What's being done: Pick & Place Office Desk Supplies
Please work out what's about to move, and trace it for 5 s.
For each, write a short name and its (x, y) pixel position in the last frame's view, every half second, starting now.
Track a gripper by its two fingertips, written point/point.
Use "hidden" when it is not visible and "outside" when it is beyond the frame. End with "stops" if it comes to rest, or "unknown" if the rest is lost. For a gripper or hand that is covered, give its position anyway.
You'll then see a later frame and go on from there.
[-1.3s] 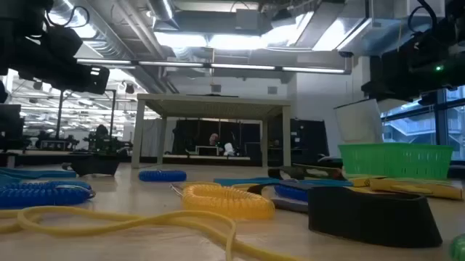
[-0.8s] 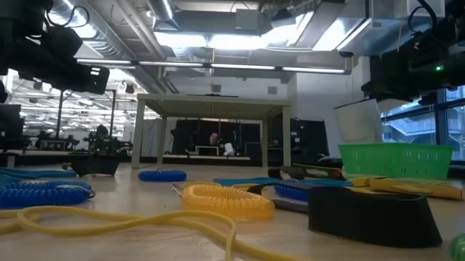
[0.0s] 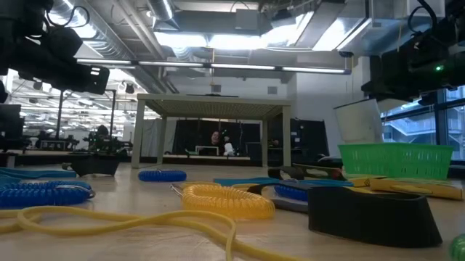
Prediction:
robot's left gripper: (91, 85)/(94, 85) (91, 85)/(94, 85) (91, 85)/(94, 85) (91, 85)/(94, 85) (93, 85)/(95, 85) (120, 85)/(122, 85) (138, 51)/(138, 50) (147, 43)/(146, 35) (166, 70)/(163, 58) (143, 135)/(139, 133) (97, 140)/(100, 143)

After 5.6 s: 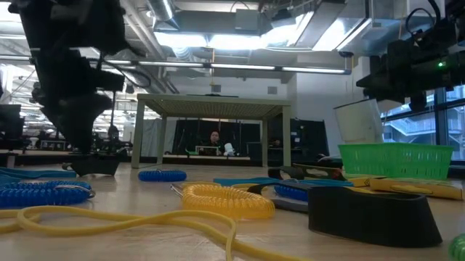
small black band: (80, 167) (80, 167) (85, 164) (110, 135) (81, 67) hidden hidden hidden hidden hidden hidden
robot's left gripper: (78, 148)/(85, 154) (67, 170)/(75, 177) (82, 166)/(82, 166) (114, 133)/(114, 133) (97, 66)/(97, 66) outside outside outside (86, 105)/(91, 107) (77, 150)/(80, 158) (99, 169)/(102, 176)
robot's right gripper: (356, 85)/(362, 92) (356, 85)/(362, 90) (356, 85)/(362, 90) (356, 85)/(362, 90) (356, 79)/(362, 83) (355, 76)/(362, 82) (353, 70)/(357, 79) stops

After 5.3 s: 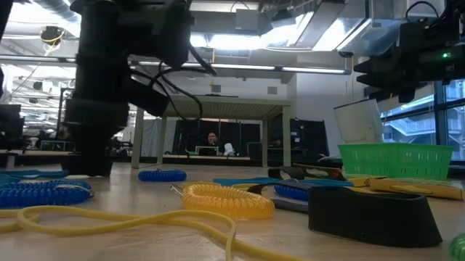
wide black band: (86, 167) (55, 133) hidden hidden hidden hidden hidden hidden hidden hidden hidden
teal rubber band: (33, 174) (16, 161) (24, 168) (30, 174) stops
robot's left gripper: (89, 174)/(89, 174) (61, 136)/(61, 136) outside outside outside outside outside outside (57, 83)/(54, 88) (40, 135)/(18, 141) (9, 178)/outside

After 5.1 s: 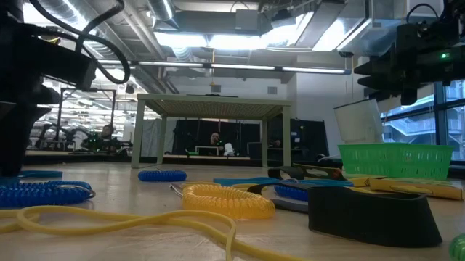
teal rubber band: (7, 180) (48, 160) (90, 141) (135, 99) (183, 42) (171, 20) (66, 35) hidden hidden hidden hidden
robot's left gripper: (10, 183)/outside (9, 190)/outside (83, 148)/(83, 148) (213, 71)/(213, 71) outside (188, 0)/outside outside outside outside outside (17, 105)/(6, 89)

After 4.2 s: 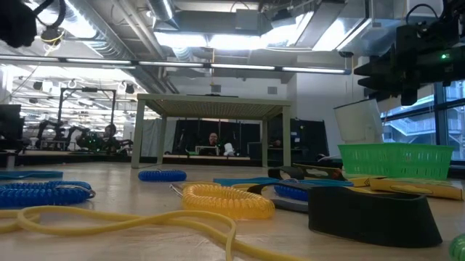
teal rubber band: (30, 174) (30, 174) (30, 174) (50, 170) (74, 165) (99, 160) hidden hidden (239, 29) (164, 66) (31, 15)
robot's left gripper: outside outside (14, 137)/(6, 127) (30, 179)/(27, 182) (46, 179)/(43, 181) (102, 159)/(102, 159) (251, 28)/(251, 28) outside (245, 18)/(245, 17) (173, 56)/(173, 55) (16, 19)/(15, 18)

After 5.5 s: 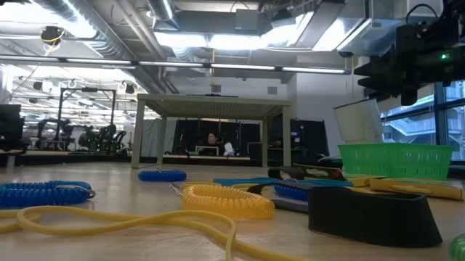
yellow rubber band: (222, 187) (222, 187) (222, 187) (222, 187) (222, 187) (222, 187) (222, 187) (227, 170) (241, 128) (216, 52) hidden
robot's left gripper: outside outside (99, 43)/(86, 27) (178, 105)/(174, 105) (180, 121)/(171, 116) (218, 165)/(204, 168) (211, 208)/(196, 215) (208, 202)/(208, 202) (242, 68)/(242, 68) (228, 0)/(228, 0) outside

